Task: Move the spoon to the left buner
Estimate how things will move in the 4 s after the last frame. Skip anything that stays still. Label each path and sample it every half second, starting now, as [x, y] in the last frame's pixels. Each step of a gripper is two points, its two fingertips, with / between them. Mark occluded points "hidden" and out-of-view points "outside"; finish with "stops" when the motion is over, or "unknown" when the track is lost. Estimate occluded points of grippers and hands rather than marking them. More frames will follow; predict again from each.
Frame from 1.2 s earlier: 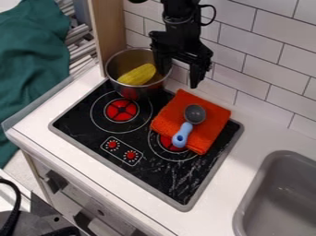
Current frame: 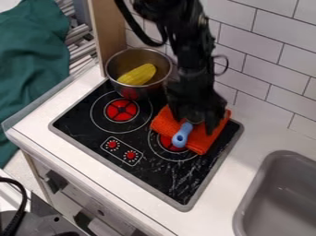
blue-handled gray spoon: [189, 125] [187, 125] [187, 120] [177, 117] [139, 118] [102, 119] [95, 117] [96, 114] [96, 114]
black robot gripper: [178, 121]/[209, 134] [174, 128]/[201, 137] [179, 125]/[194, 132] [169, 123]/[182, 130] [130, 125]/[144, 131] [92, 126]/[107, 131] [84, 121]/[101, 126] [84, 112]/[108, 120] [104, 94]/[137, 106]

